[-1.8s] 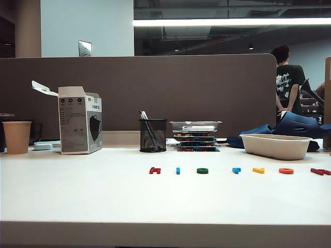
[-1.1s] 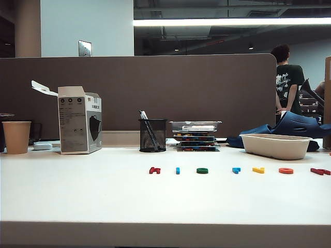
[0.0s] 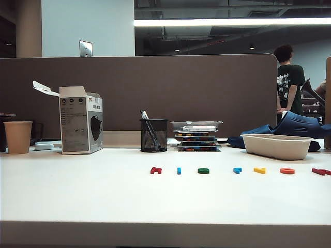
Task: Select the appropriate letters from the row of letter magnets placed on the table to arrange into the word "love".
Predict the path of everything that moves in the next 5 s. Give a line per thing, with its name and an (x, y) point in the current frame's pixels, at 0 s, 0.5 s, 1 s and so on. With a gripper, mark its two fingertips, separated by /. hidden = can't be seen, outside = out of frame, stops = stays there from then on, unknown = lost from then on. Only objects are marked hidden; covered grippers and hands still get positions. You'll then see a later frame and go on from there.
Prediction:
robot's right gripper: outside outside outside outside outside (295, 3)/(297, 4) (198, 77)/(213, 79) (169, 126)/(184, 126) (170, 162)/(185, 161) (168, 168)/(183, 167) (172, 171)/(183, 170)

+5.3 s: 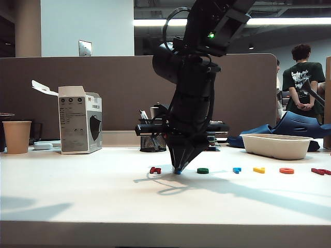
blue letter l magnet: (178, 171) (185, 174) (204, 177) (206, 185) stops
robot's right gripper: (176, 172)/(180, 172) (179, 174)/(183, 174) (200, 164)/(204, 164) (205, 184)/(210, 184) (202, 179)/(216, 179) (238, 139)/(250, 138) (279, 161)/(302, 158) (276, 170)/(298, 167) (276, 172)/(298, 168) (282, 172)/(302, 169) (284, 172)/(297, 170)

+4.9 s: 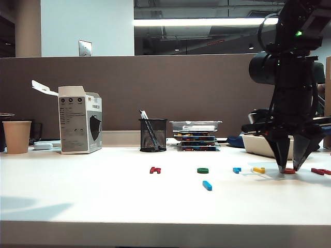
orange letter o magnet: (289, 171) (290, 171) (281, 164) (261, 170) (249, 183) (247, 186) stops
robot's right gripper: (283, 172)/(298, 170) (285, 173)/(299, 171) (278, 151)/(292, 151) (257, 165)/(273, 166) (236, 184)/(253, 185) (239, 185)/(257, 186) (236, 185)/(264, 187) (223, 144)/(248, 144) (236, 138)/(255, 135) (255, 139)/(268, 140) (252, 159)/(264, 160)

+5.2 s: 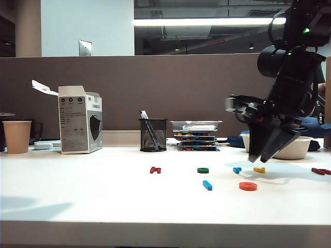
yellow letter v magnet: (259, 170) (259, 170) (260, 170) (263, 170) (267, 171) (270, 171) (273, 171) stops
robot's right gripper: (250, 160)/(262, 161) (244, 157)/(256, 157) (245, 168)/(257, 168) (251, 170)/(263, 170) (259, 171)/(265, 170) (262, 171)/(265, 170) (263, 165)/(267, 164) (262, 157)/(266, 157) (258, 159)/(266, 159) (254, 155)/(261, 155) (259, 167)/(268, 166)

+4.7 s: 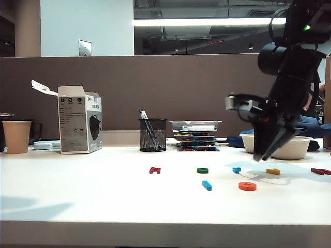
yellow letter v magnet: (274, 171) (274, 171) (275, 171) (277, 172) (278, 172) (278, 172) (279, 172) (277, 173) (276, 174) (284, 169) (298, 173)
robot's right gripper: (255, 160)/(263, 159) (261, 168)/(270, 167) (265, 169)/(274, 167) (266, 174)/(274, 172) (267, 174)/(275, 173) (270, 174)/(275, 173) (271, 174)/(274, 173) (268, 174)/(270, 174) (268, 175)/(270, 175) (276, 177)/(279, 177) (285, 165)/(288, 166)

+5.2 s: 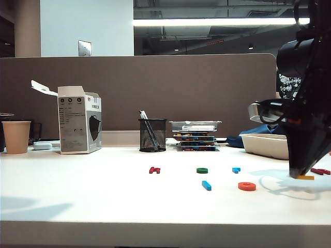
yellow letter v magnet: (305, 177) (289, 181) (286, 185) (288, 186) stops
robot's right gripper: (293, 176)/(296, 176) (274, 179)/(277, 179) (276, 184)/(280, 184) (276, 185)/(284, 185) (274, 181)/(284, 182) (261, 170)/(271, 171) (208, 135)/(226, 138) (182, 151)/(207, 154) (188, 168)/(214, 169) (186, 171)/(212, 170) (194, 172)/(208, 171)

